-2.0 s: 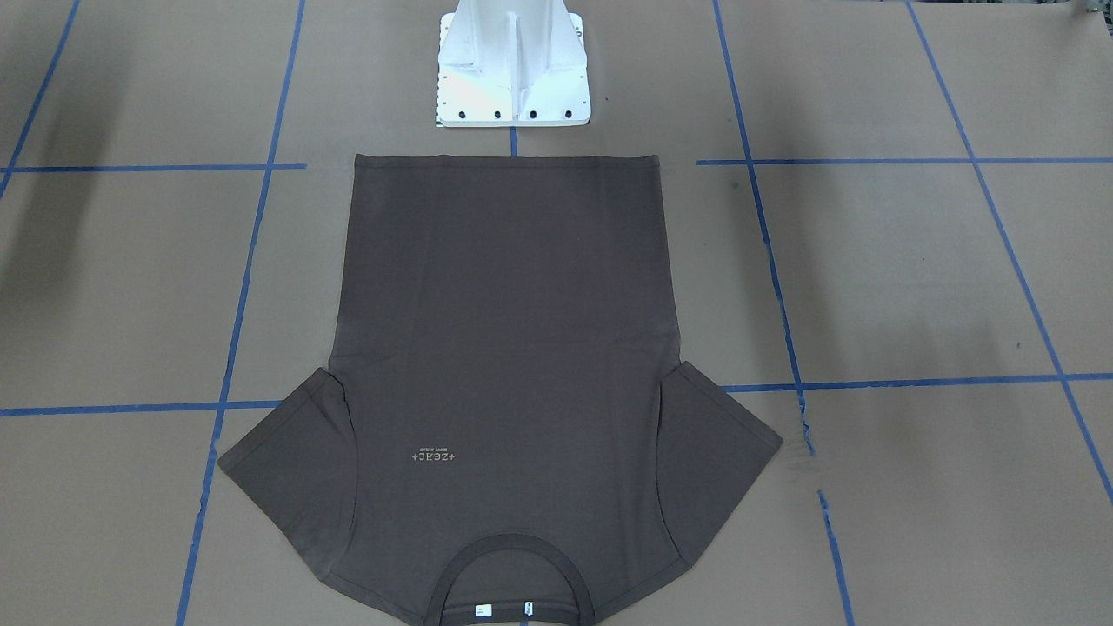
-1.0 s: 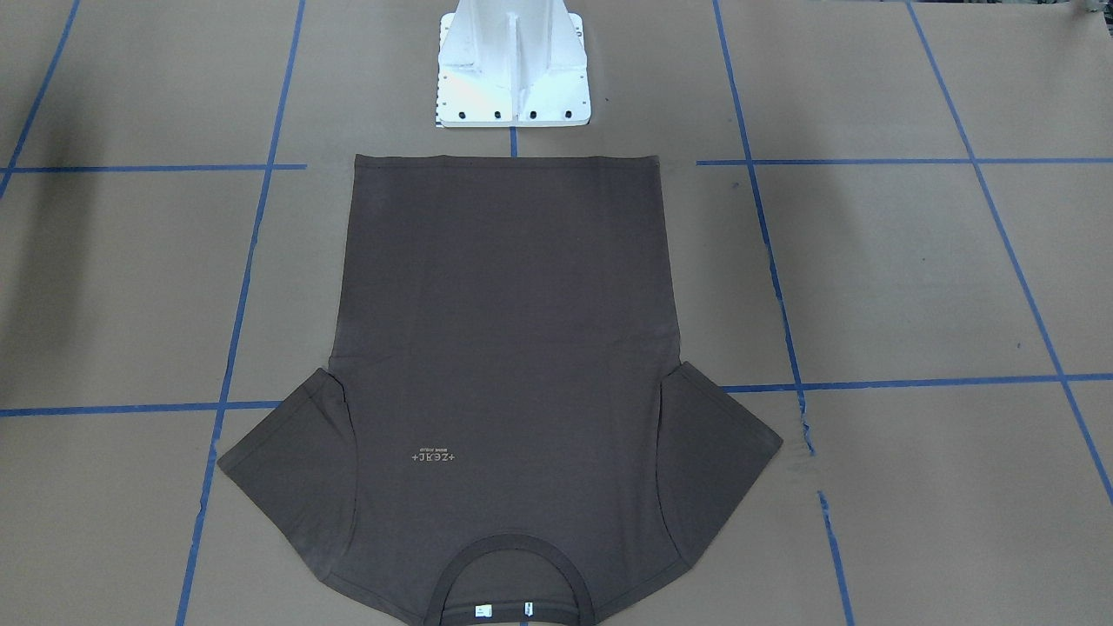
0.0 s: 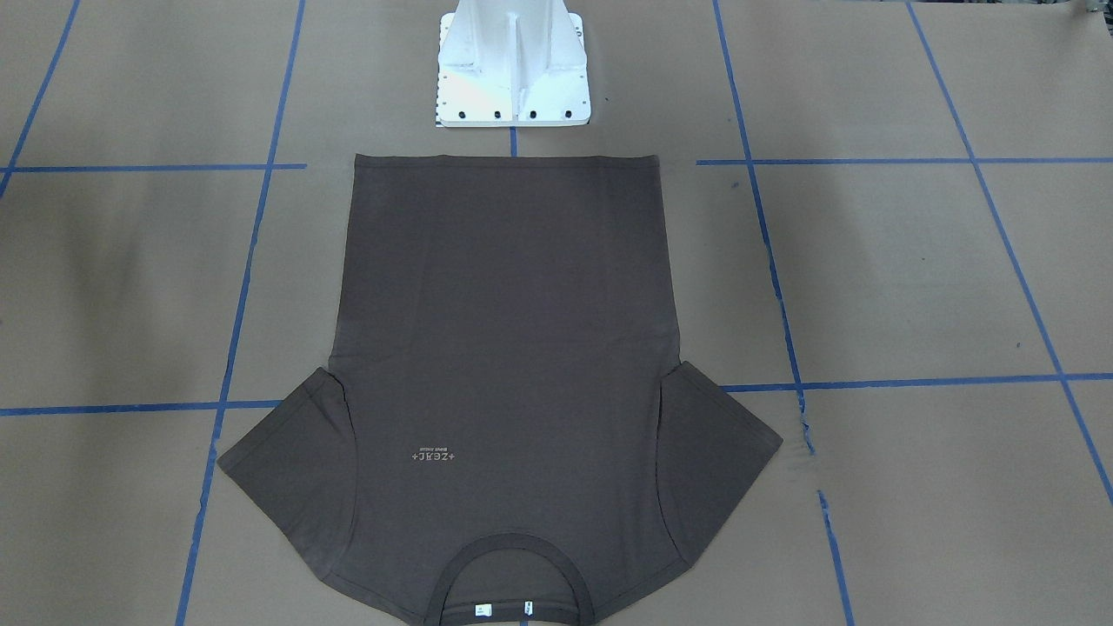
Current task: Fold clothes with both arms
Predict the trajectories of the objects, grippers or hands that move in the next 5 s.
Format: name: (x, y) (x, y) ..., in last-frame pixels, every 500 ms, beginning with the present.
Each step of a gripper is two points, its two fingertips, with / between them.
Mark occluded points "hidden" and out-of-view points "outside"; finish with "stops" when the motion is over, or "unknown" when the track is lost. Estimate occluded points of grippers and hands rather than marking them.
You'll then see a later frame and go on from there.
robot's right gripper: outside (202, 424)/(141, 425) (249, 470)/(199, 472) (255, 466)/(209, 468) (257, 463)/(214, 465) (252, 466)/(216, 468) (238, 470)/(235, 470) (265, 474)/(264, 474) (378, 466)/(377, 466) (422, 466)/(398, 462) (410, 460)/(336, 454)

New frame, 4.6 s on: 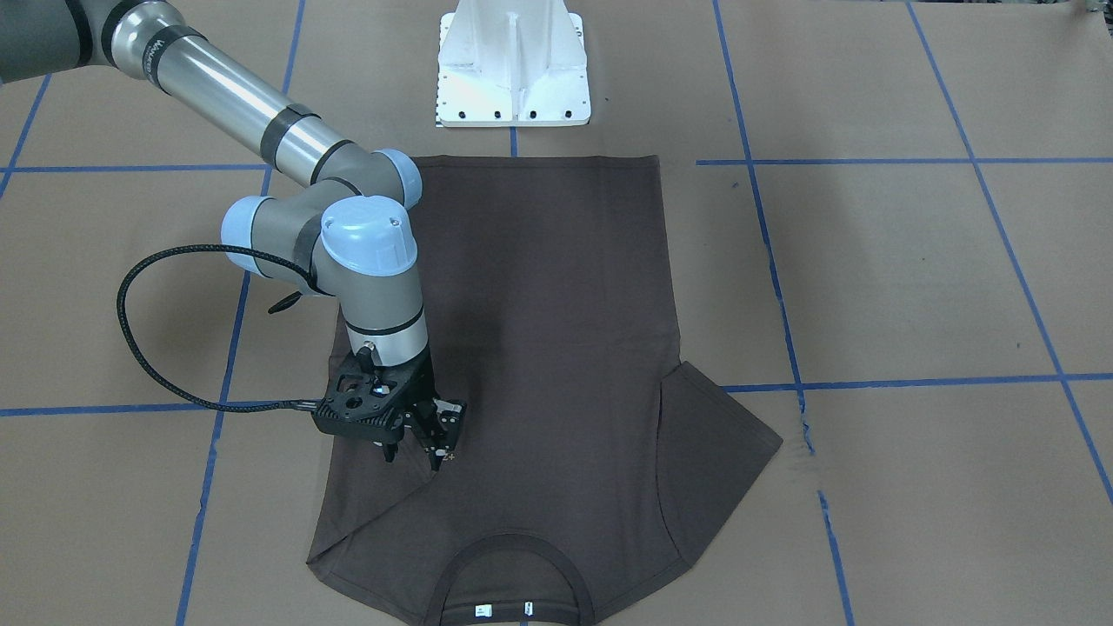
robot's left gripper: outside outside (978, 368)/(900, 336) (848, 428)/(803, 424) (806, 441)/(768, 442) (791, 446)/(756, 448) (782, 445)/(753, 447) (757, 447)/(756, 447) (702, 439)/(700, 439) (640, 441)/(639, 442) (645, 436)/(608, 438)
robot's right gripper: (435, 465)/(396, 459) (366, 454)/(289, 451) (135, 414)/(48, 428) outside outside outside outside outside outside outside (14, 366)/outside

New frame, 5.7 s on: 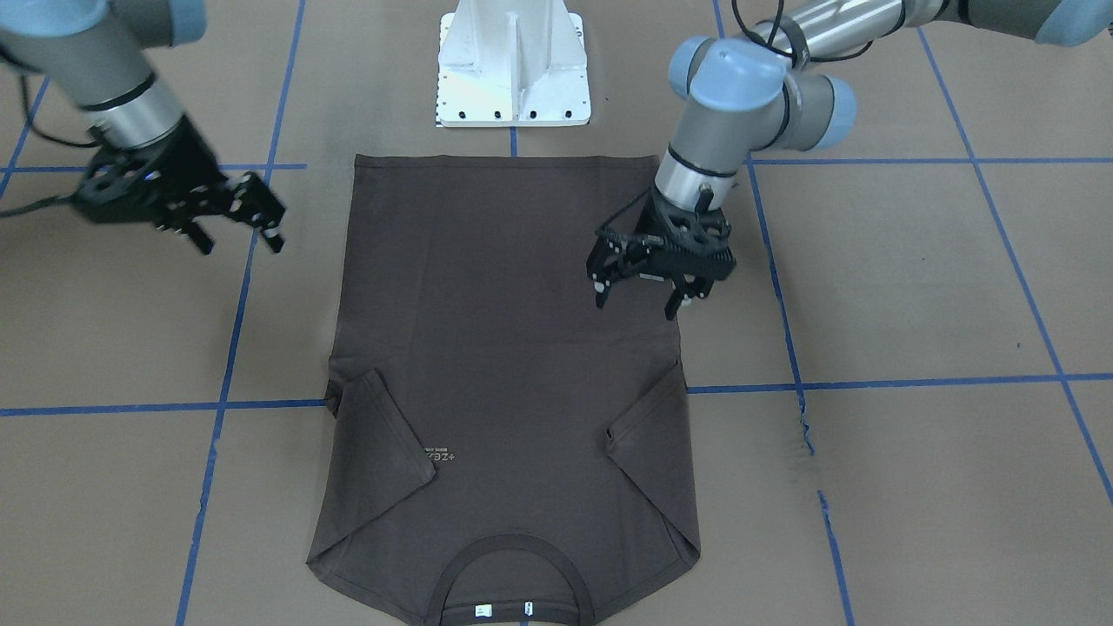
robot's left gripper: (665, 318)/(601, 307) (658, 221)/(603, 208) (659, 172)/(617, 169) (658, 165)/(627, 164) (660, 163)/(631, 163) (650, 164)/(640, 164) (646, 164)/(645, 164) stops
robot's right gripper: (281, 250)/(216, 252) (367, 179)/(312, 179) (369, 165)/(315, 165) (369, 165)/(314, 165) (369, 165)/(314, 165) (369, 165)/(314, 165) (366, 164)/(314, 162) (368, 166)/(325, 161) (373, 166)/(333, 161) (376, 161)/(343, 157) (365, 158)/(361, 158)

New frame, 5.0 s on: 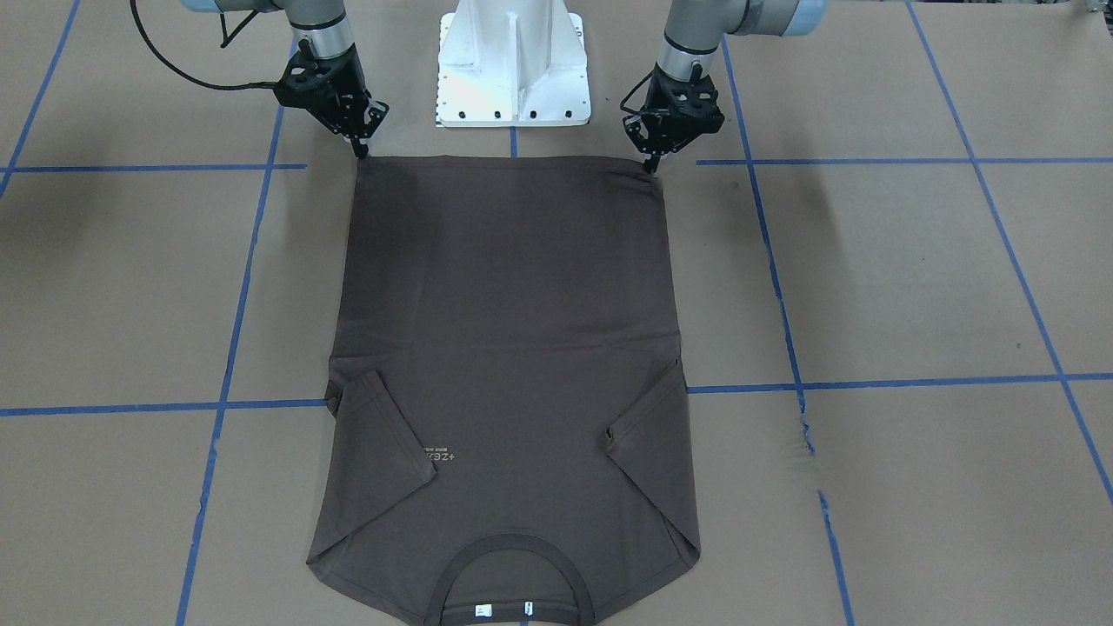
dark brown T-shirt: (508, 398) (508, 397) (508, 363) (509, 327) (510, 303) (514, 335) (517, 366) (519, 380) stops
robot's left gripper: (648, 172)/(648, 172) (647, 167)/(647, 167) (659, 59)/(658, 59) (659, 51)/(658, 51) (696, 162)/(696, 162) (704, 300)/(704, 300) (698, 422)/(697, 421) (709, 450)/(708, 450) (737, 427)/(705, 422) (752, 331)/(692, 320) (703, 280)/(673, 276)
robot's right gripper: (365, 158)/(361, 157) (362, 149)/(362, 149) (341, 60)/(341, 60) (321, 39)/(321, 39) (293, 141)/(293, 141) (301, 289)/(300, 289) (329, 412)/(328, 412) (323, 453)/(323, 453) (331, 458)/(301, 453) (345, 446)/(275, 437) (343, 441)/(273, 432)

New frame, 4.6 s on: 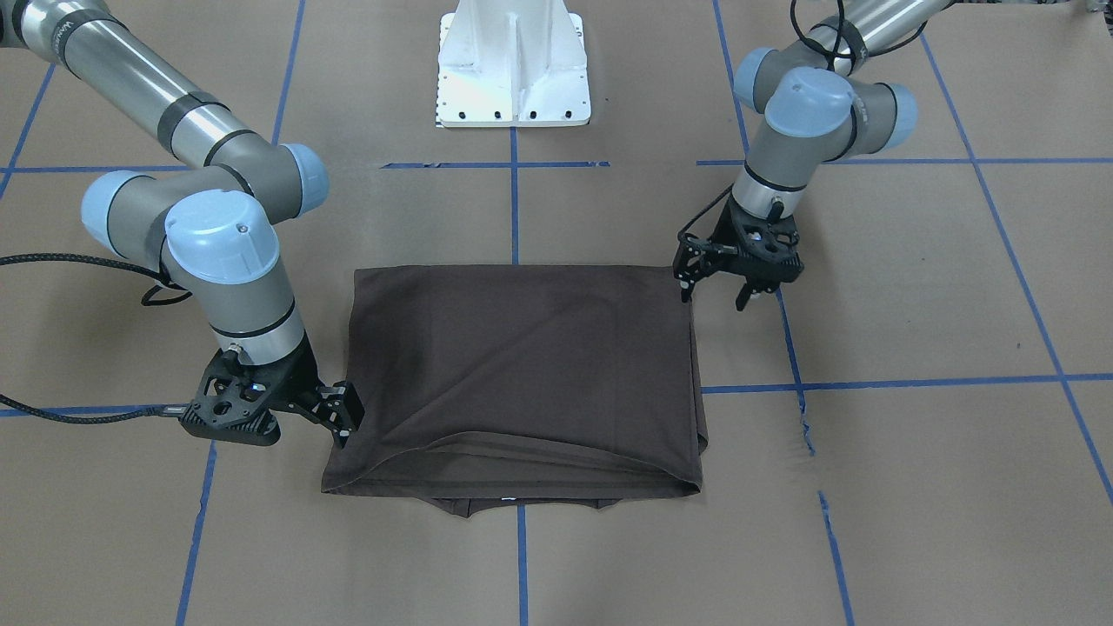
dark brown T-shirt: (520, 384) (521, 384) (521, 384) (541, 390) (600, 409) (619, 427) (639, 446) (649, 456) stops
robot's left gripper: (740, 311)/(684, 301) (697, 277)/(670, 273) (680, 273)/(670, 271) (695, 286)/(694, 286) (807, 399)/(805, 399) (843, 540)/(841, 540) (869, 534)/(824, 528) (882, 512)/(808, 499) stops
robot's right gripper: (343, 443)/(273, 434) (343, 440)/(273, 432) (343, 440)/(273, 432) (342, 441)/(272, 432) (344, 440)/(275, 431) (359, 429)/(288, 421) (415, 424)/(347, 414) (491, 443)/(442, 434) (516, 433)/(475, 426) (519, 427)/(486, 421) (515, 425)/(491, 421)

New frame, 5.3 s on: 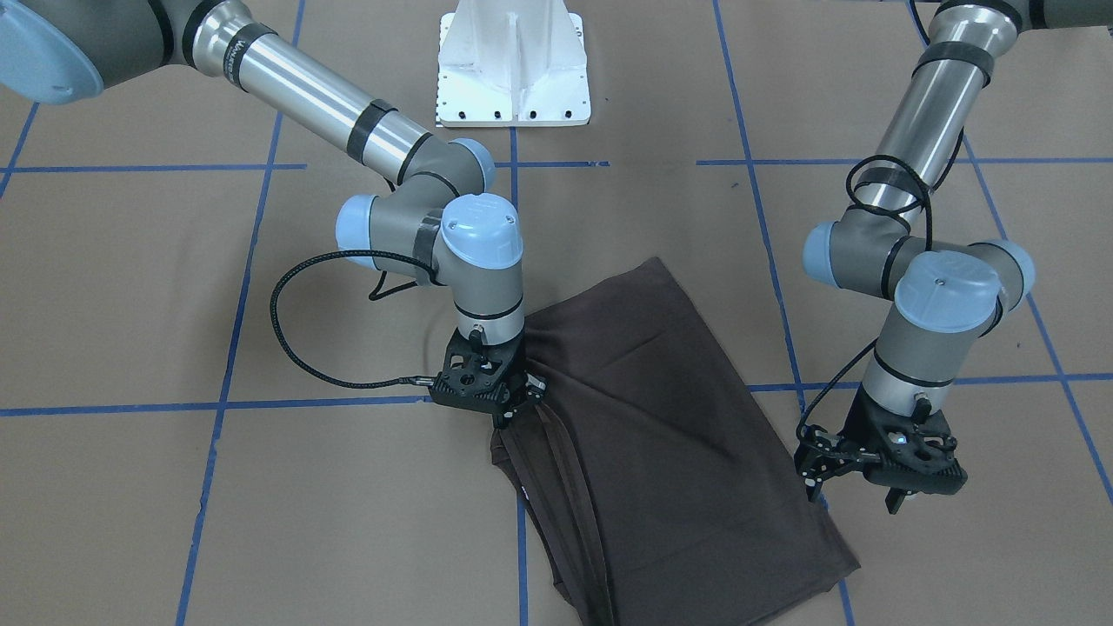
dark brown T-shirt: (650, 456) (608, 427) (565, 399) (538, 380) (530, 374) stops
robot's left gripper: (886, 508)/(812, 497) (886, 500)/(813, 488) (882, 497)/(808, 485) (875, 495)/(802, 482) (872, 494)/(799, 481) (786, 398)/(724, 383) (690, 258)/(644, 250) (639, 226)/(615, 225) (635, 218)/(611, 220) (630, 213)/(607, 215) (618, 212)/(614, 213)
robot's right gripper: (504, 424)/(503, 424) (503, 405)/(503, 405) (461, 319)/(461, 319) (423, 275)/(419, 275) (447, 248)/(399, 252) (445, 222)/(392, 232) (441, 213)/(390, 224) stops

